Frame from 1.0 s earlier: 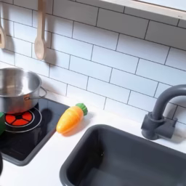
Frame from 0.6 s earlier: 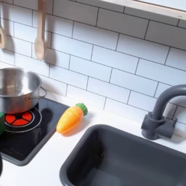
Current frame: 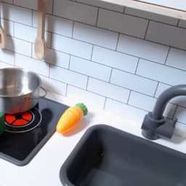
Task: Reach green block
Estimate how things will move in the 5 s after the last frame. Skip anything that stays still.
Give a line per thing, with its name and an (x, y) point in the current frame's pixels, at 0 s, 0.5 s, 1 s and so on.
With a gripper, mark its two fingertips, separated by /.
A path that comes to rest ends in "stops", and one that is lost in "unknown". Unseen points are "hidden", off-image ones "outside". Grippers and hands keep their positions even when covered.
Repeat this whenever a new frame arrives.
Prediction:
gripper: outside outside outside outside outside outside outside outside outside/(1, 107) outside/(1, 108) outside/(3, 113)

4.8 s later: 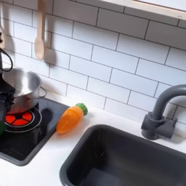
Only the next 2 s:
gripper: outside/(2, 111) outside/(3, 116) outside/(3, 120) outside/(3, 125) outside/(2, 132)

